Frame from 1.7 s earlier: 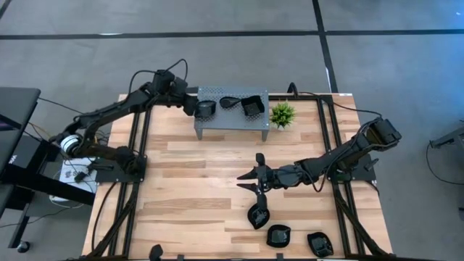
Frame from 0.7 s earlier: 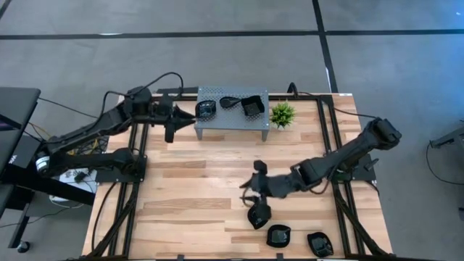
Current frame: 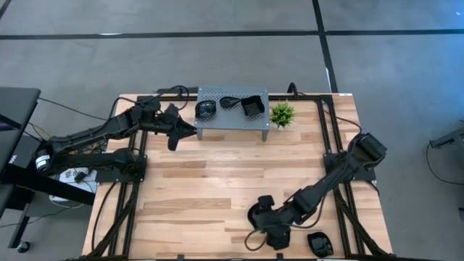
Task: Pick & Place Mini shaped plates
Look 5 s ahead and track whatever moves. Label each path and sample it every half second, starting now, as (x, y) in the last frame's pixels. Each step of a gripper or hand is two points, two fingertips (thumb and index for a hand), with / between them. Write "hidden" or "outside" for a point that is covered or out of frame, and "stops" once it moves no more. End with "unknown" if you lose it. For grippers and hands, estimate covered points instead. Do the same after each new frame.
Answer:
black leaf-shaped mini plate: (258, 216) (257, 215) (239, 192) (210, 155) (204, 108) (207, 102) (207, 104) stops
robot's left gripper: (196, 129)/(196, 133) (197, 126)/(198, 129) (198, 125)/(198, 129) (187, 126)/(186, 130) (183, 126)/(182, 130) (183, 126)/(182, 130) (183, 126)/(182, 130) (183, 126)/(182, 130) (187, 143)/(185, 147) stops
robot's right gripper: (261, 233)/(258, 225) (260, 228)/(258, 221) (249, 218)/(249, 217) (210, 166)/(210, 165) (202, 119)/(202, 118) (205, 111)/(205, 111) (204, 116)/(204, 113) (207, 127)/(207, 122) (259, 203)/(259, 197) (288, 248)/(288, 242) (283, 251)/(283, 245)

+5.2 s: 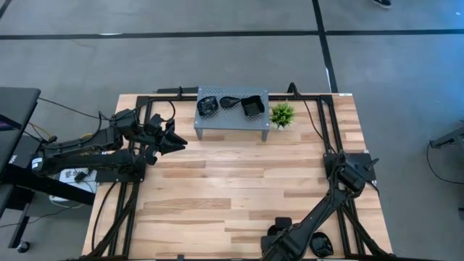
black leaf-shaped mini plate: (278, 236) (274, 233) (256, 228) (250, 228) (253, 230) (253, 228) (252, 223) (247, 221) (237, 220) (225, 216) (221, 215)
robot's left gripper: (187, 143)/(185, 147) (187, 143)/(185, 147) (186, 180)/(181, 184) (197, 205)/(191, 210) (202, 202)/(196, 209) (201, 201)/(195, 207) (201, 201)/(195, 207) (201, 201)/(195, 208) (203, 212)/(197, 217) (215, 215)/(209, 220) (215, 214)/(212, 217)
robot's right gripper: (283, 250)/(283, 244) (278, 243)/(278, 242) (253, 232)/(253, 232) (253, 243)/(252, 241) (260, 245)/(259, 237) (260, 244)/(258, 236) (257, 231)/(257, 229) (247, 230)/(247, 230) (243, 227)/(243, 227) (227, 222)/(227, 222) (226, 222)/(226, 222)

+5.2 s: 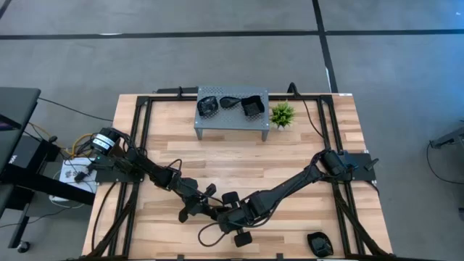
black leaf-shaped mini plate: (220, 215) (216, 183) (212, 150) (207, 117) (208, 113) (208, 109) stops
human hand: outside outside outside outside outside outside outside outside (365, 60)/(360, 64) (376, 108)/(370, 110) (429, 232)/(423, 240)
robot's left gripper: (214, 216)/(213, 216) (210, 223)/(209, 223) (215, 196)/(215, 196) (204, 131)/(204, 131) (200, 116)/(200, 116) (202, 111)/(202, 112) (204, 110)/(204, 113) (207, 117)/(207, 122) (210, 145)/(209, 149) (207, 159)/(206, 161) (205, 163)/(204, 165)
robot's right gripper: (226, 221)/(226, 221) (223, 217)/(222, 213) (252, 198)/(251, 194) (242, 210)/(243, 207) (236, 201)/(237, 198) (236, 202)/(236, 198) (235, 203)/(235, 199) (235, 203)/(235, 199) (225, 193)/(225, 190) (240, 190)/(241, 186) (276, 234)/(281, 227)

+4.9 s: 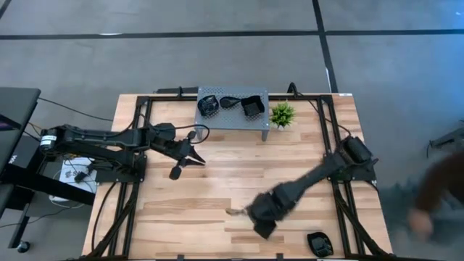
black leaf-shaped mini plate: (320, 244) (320, 244) (309, 237) (299, 229) (289, 222) (246, 149) (214, 110) (208, 105) stops
robot's left gripper: (205, 163)/(204, 165) (205, 163)/(204, 165) (205, 163)/(204, 164) (205, 163)/(204, 164) (204, 166)/(204, 167) (189, 164)/(188, 165) (184, 161)/(183, 162) (184, 161)/(183, 162) (184, 160)/(183, 162) (177, 144)/(177, 146) (202, 123)/(202, 124)
robot's right gripper: (270, 226)/(274, 219) (299, 246)/(306, 242) (306, 253)/(312, 250) (314, 250)/(314, 250) (293, 234)/(293, 234) (245, 156)/(245, 156) (217, 111)/(217, 110) (212, 106)/(212, 104) (215, 112)/(214, 107) (244, 127)/(245, 122) (250, 145)/(251, 140)

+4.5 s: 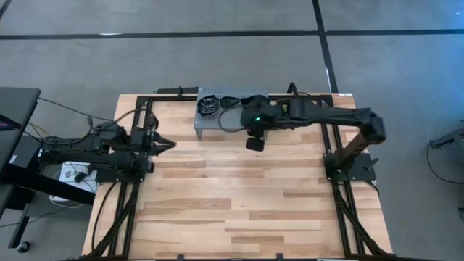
robot's left gripper: (177, 144)/(177, 146) (202, 123)/(202, 124) (205, 115)/(205, 115) (200, 122)/(200, 122) (176, 130)/(176, 130) (179, 135)/(179, 135) stops
robot's right gripper: (244, 127)/(245, 122) (250, 145)/(251, 140) (252, 137)/(254, 131) (256, 144)/(257, 139) (280, 153)/(281, 148) (288, 159)/(288, 153) stops

